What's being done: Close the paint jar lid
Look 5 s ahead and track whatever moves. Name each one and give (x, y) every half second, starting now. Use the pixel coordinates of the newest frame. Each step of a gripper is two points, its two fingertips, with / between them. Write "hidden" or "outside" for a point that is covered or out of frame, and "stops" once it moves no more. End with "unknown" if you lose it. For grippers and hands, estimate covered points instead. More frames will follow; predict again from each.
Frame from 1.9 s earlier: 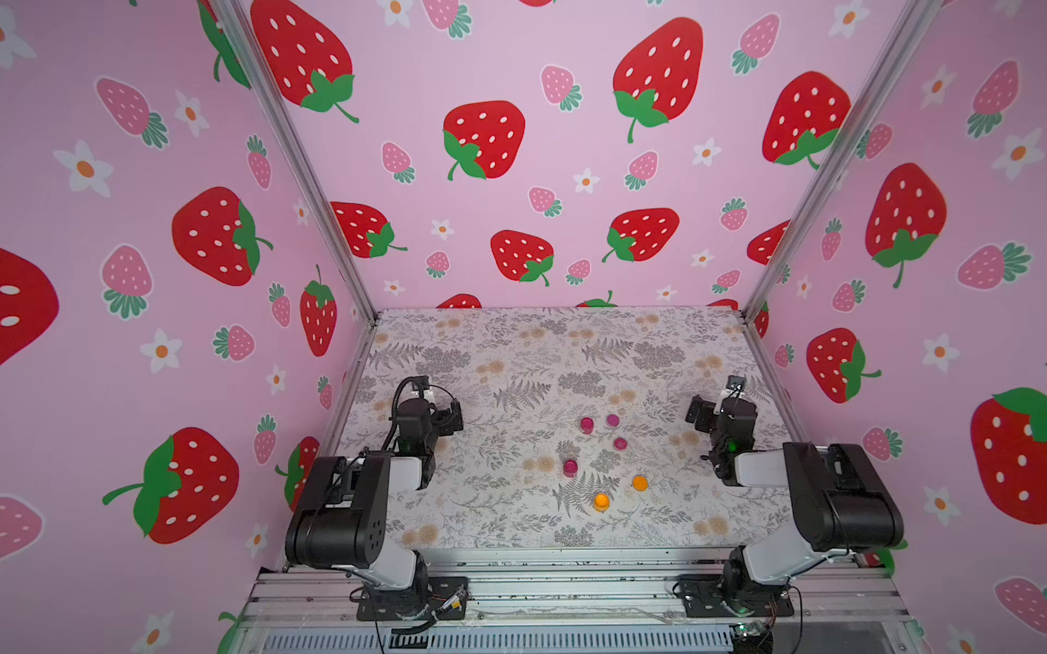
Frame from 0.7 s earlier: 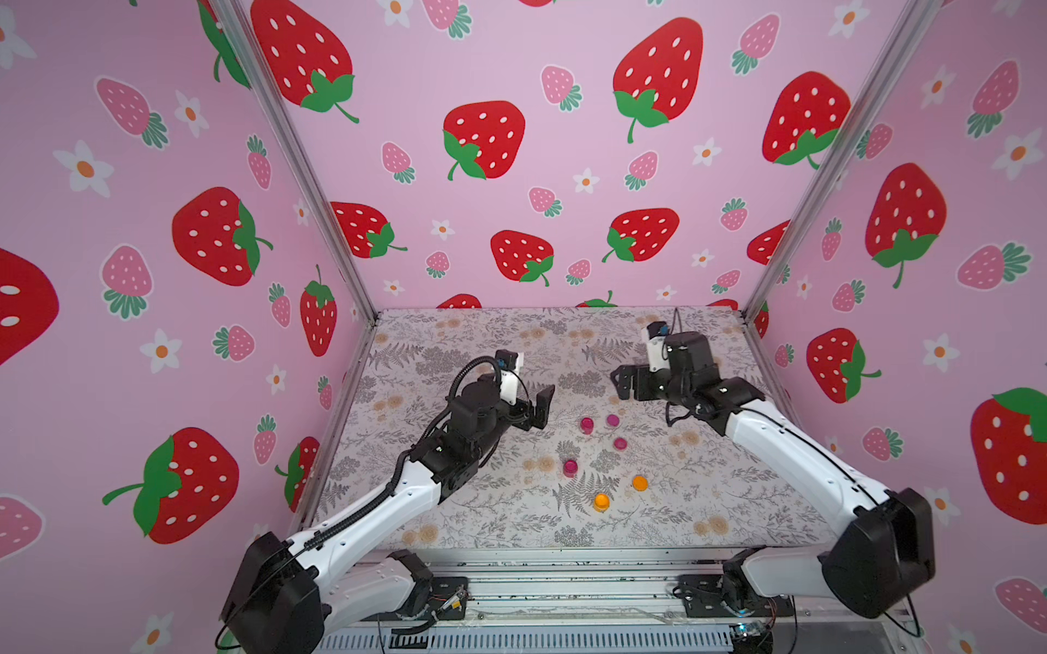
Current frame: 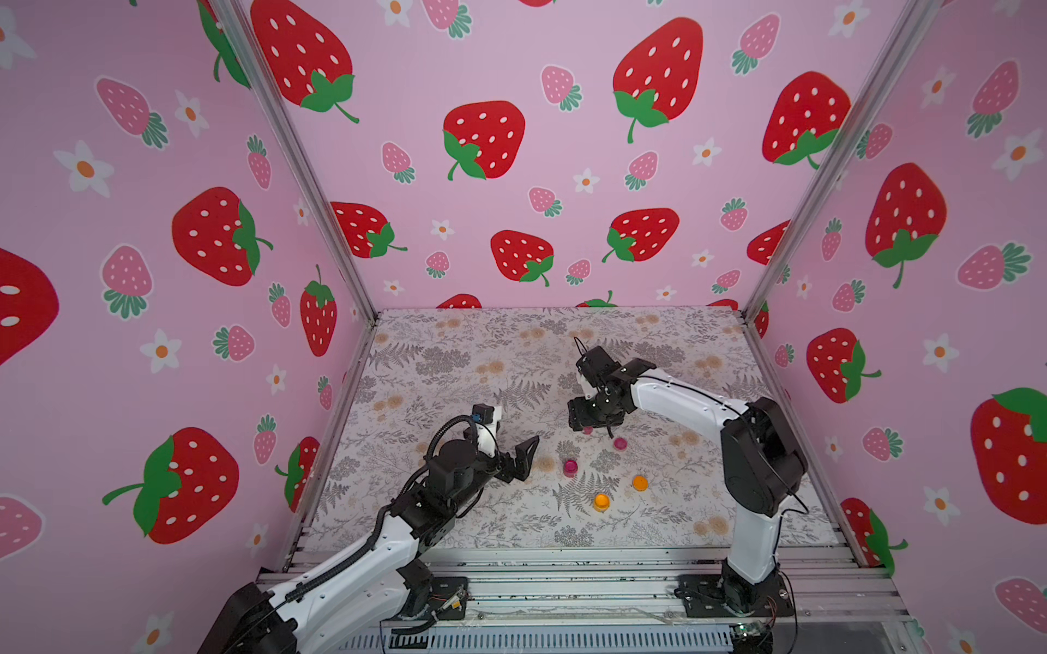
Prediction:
magenta paint jar: (586, 425) hidden hidden hidden (615, 399) (605, 405) (600, 407) stops
robot's left gripper: (500, 425)/(537, 438) (499, 425)/(536, 439) (499, 424)/(536, 438) (517, 410)/(549, 431) (583, 387)/(599, 417) (599, 404)/(609, 430) (600, 405)/(607, 426) stops
robot's right gripper: (581, 424)/(609, 419) (588, 426)/(608, 422) (592, 426)/(605, 423) (605, 406)/(617, 405) (605, 401)/(616, 402) (595, 411)/(604, 413) (591, 413)/(600, 415) (591, 413)/(600, 415) (590, 413)/(599, 415) (589, 413)/(598, 415) (585, 402)/(609, 409)

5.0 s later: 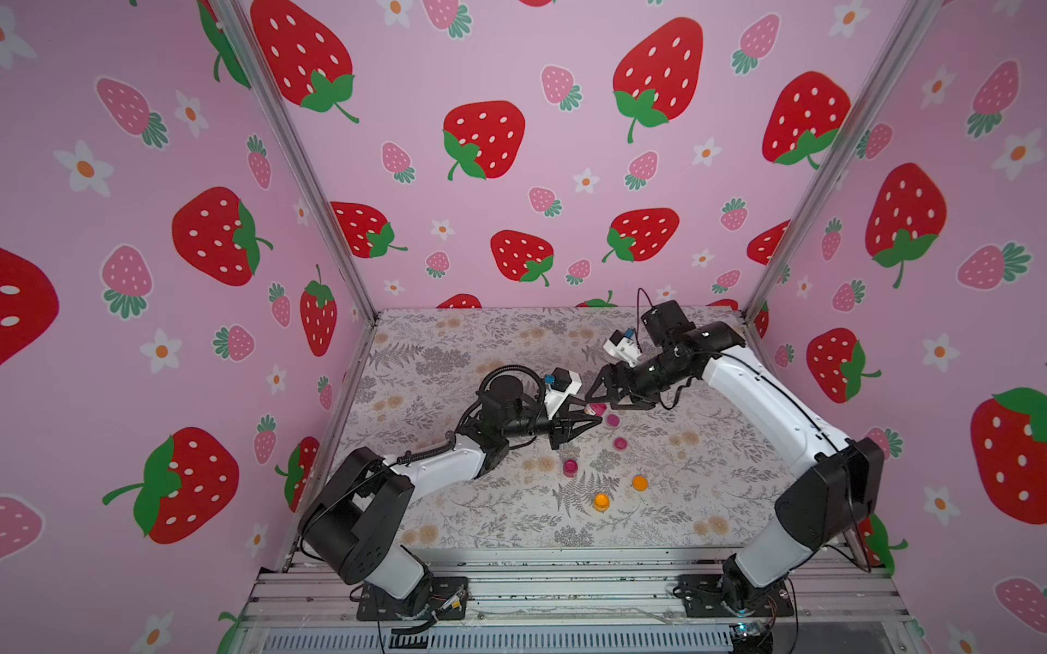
magenta paint jar: (597, 409) (589, 414) (585, 416) (584, 417) (584, 419) (583, 420) (582, 420) (582, 424) (582, 428) stops
robot's left gripper: (597, 410)/(601, 421) (589, 413)/(593, 425) (587, 418)/(591, 430) (587, 417)/(591, 429) (586, 420)/(590, 432) (586, 421)/(589, 433) (585, 421)/(589, 433) (585, 424)/(588, 436) (585, 429)/(588, 442) stops
robot's right gripper: (587, 399)/(611, 406) (624, 383)/(653, 392) (610, 419)/(635, 420) (618, 421)/(639, 419) (621, 423)/(638, 422) (623, 424)/(636, 422) (624, 418)/(638, 418) (617, 401)/(630, 402) (605, 404)/(616, 404) (595, 414)/(605, 413) (592, 421)/(602, 420)

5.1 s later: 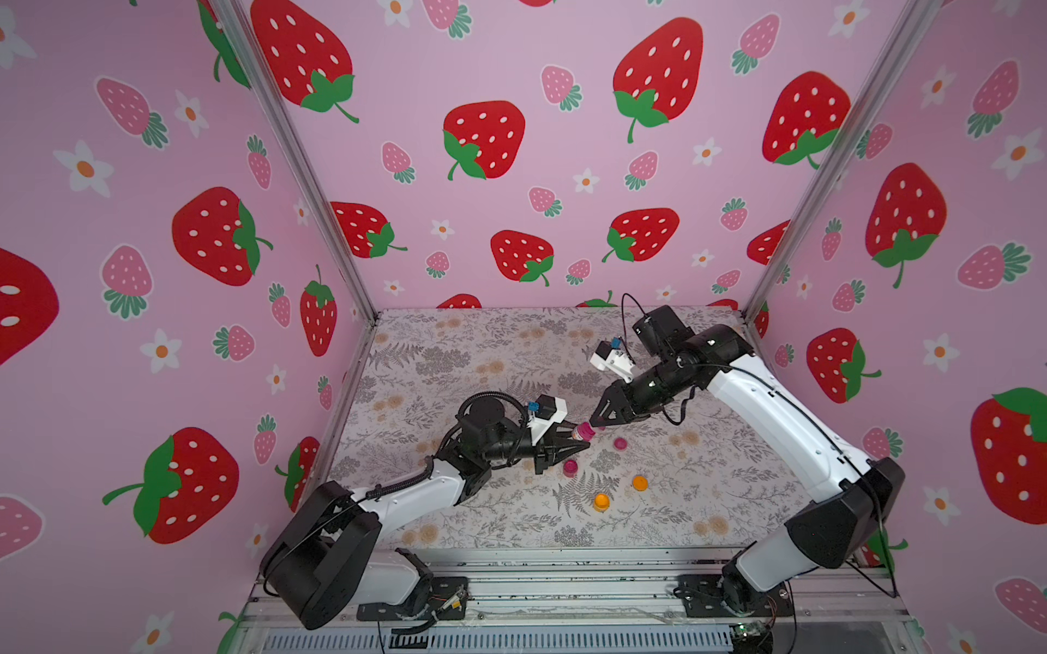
magenta paint jar: (582, 433) (582, 436) (581, 440) (581, 444) (581, 450) stops
magenta jar lid: (591, 423) (588, 428) (586, 431) (586, 436) (587, 442) (587, 446) stops
robot's left gripper: (586, 433)/(589, 446) (587, 436)/(590, 449) (587, 439)/(589, 452) (586, 443)/(589, 455) (587, 448)/(589, 461) stops
robot's right gripper: (592, 423)/(602, 421) (588, 426)/(597, 424) (587, 430)/(595, 428) (587, 435)/(595, 433) (589, 444)/(596, 440) (591, 452)/(597, 447) stops

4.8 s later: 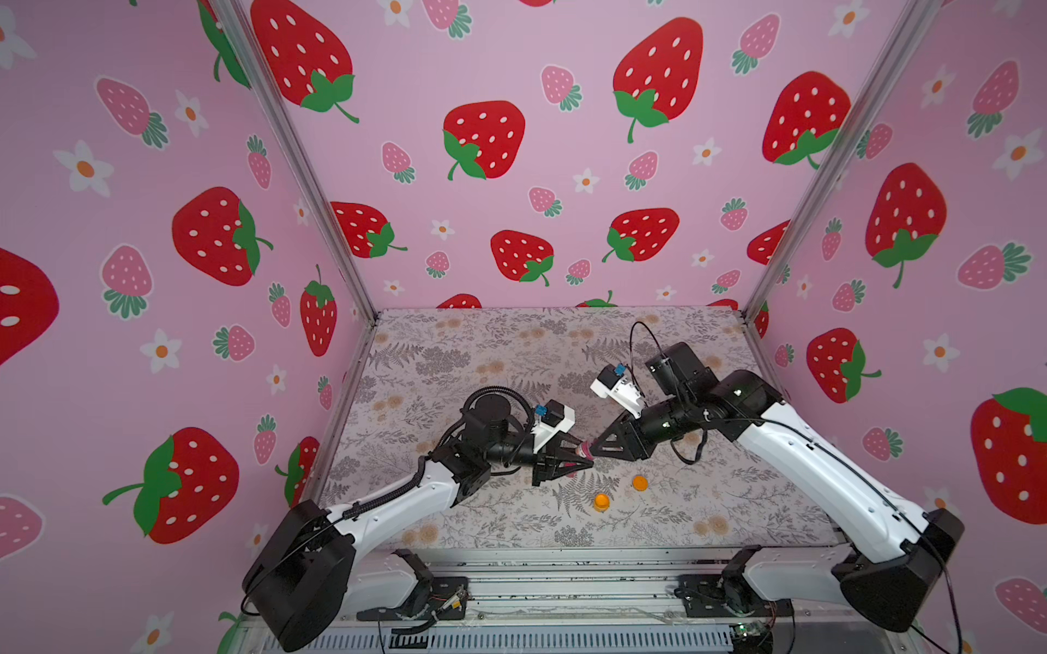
magenta paint jar: (584, 451) (585, 456) (586, 458) (585, 460) (582, 464) (582, 470) (583, 476) (583, 481) (575, 472) (580, 453) (595, 444)
magenta jar lid: (591, 450) (592, 455) (592, 455) (590, 457) (586, 460) (585, 466) (587, 472) (588, 477) (580, 468) (584, 449) (598, 440)
robot's left gripper: (591, 450)/(592, 463) (593, 457)/(594, 470) (592, 455)/(593, 469) (593, 458)/(594, 472) (585, 465)/(588, 478) (586, 465)/(588, 479) (588, 473)/(591, 487) (588, 478)/(591, 492) (576, 468)/(580, 482) (582, 445)/(588, 459) (599, 441)/(604, 455)
robot's right gripper: (598, 462)/(604, 454) (592, 457)/(598, 450) (591, 455)/(598, 449) (589, 455)/(598, 452) (582, 463)/(592, 462) (584, 464)/(592, 461) (588, 475)/(594, 468) (587, 481)/(594, 475) (571, 468)/(581, 468) (564, 454)/(583, 457) (593, 421)/(614, 421)

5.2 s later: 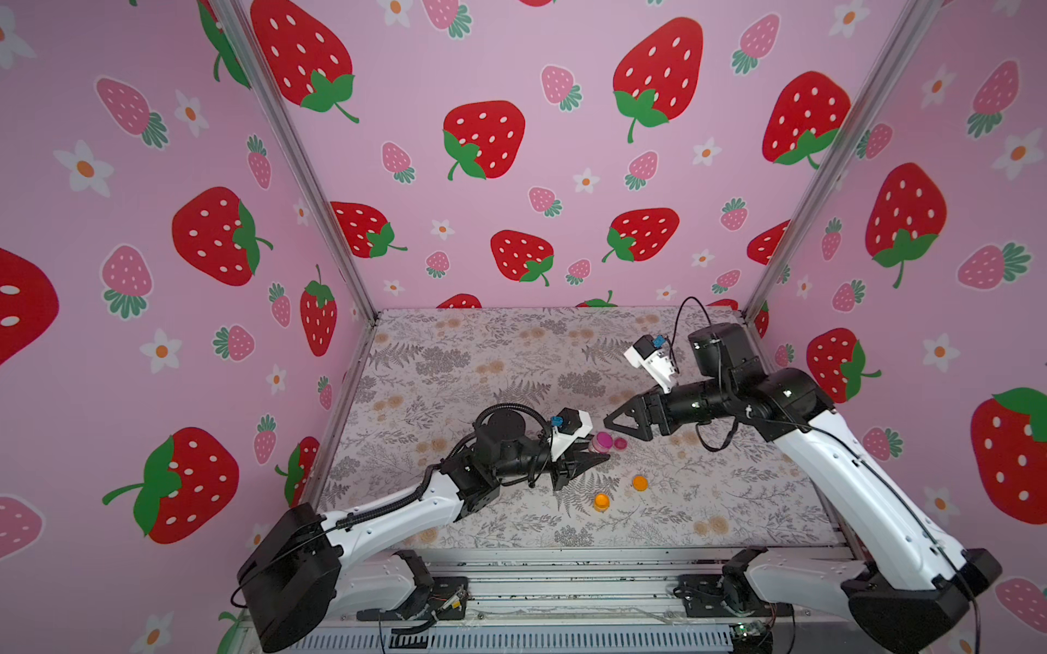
magenta paint jar: (600, 443) (604, 429) (604, 418) (603, 413) (599, 407) (591, 395) (590, 385) (589, 394) stops
magenta jar lid: (604, 440) (607, 426) (607, 413) (606, 408) (602, 402) (594, 390) (592, 381) (591, 391) stops
robot's left gripper: (603, 443)/(608, 457) (612, 424)/(616, 436) (612, 420)/(615, 431) (611, 416)/(615, 428) (610, 412)/(614, 424) (600, 388)/(607, 397) (597, 382)/(604, 391) (595, 398)/(600, 409) stops
robot's right gripper: (606, 422)/(625, 412) (607, 424)/(621, 402) (604, 412)/(611, 398) (604, 414)/(612, 399) (601, 412)/(607, 402) (584, 383)/(598, 382) (599, 372)/(631, 374) (602, 384)/(617, 371) (589, 401)/(599, 385) (586, 400)/(593, 390) (578, 398)/(587, 391)

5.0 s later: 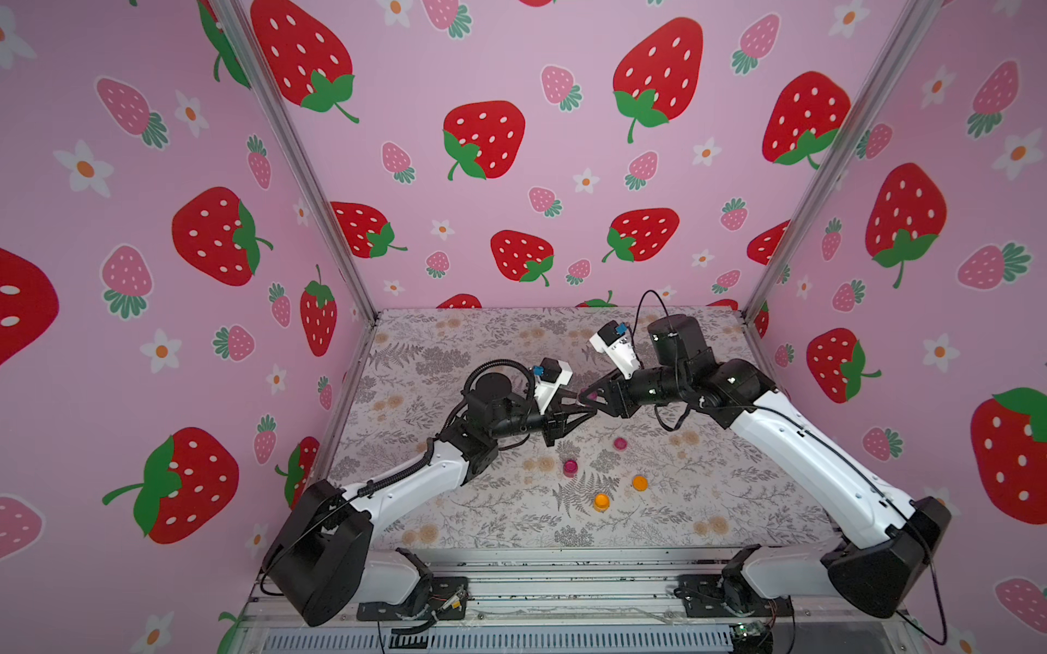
robot's left gripper: (592, 402)/(597, 412) (589, 385)/(597, 393) (592, 392)/(598, 403) (594, 403)/(599, 414) (594, 404)/(599, 415) (593, 406)/(598, 416) (582, 383)/(591, 391) (582, 377)/(592, 385) (581, 396)/(590, 406) stops
robot's right gripper: (578, 399)/(587, 392) (569, 379)/(592, 381) (605, 366)/(630, 359) (590, 399)/(601, 382) (587, 406)/(595, 391) (586, 403)/(592, 394) (571, 378)/(584, 377) (576, 368)/(603, 374) (578, 371)/(606, 374) (569, 395)/(594, 396) (571, 401)/(585, 401)

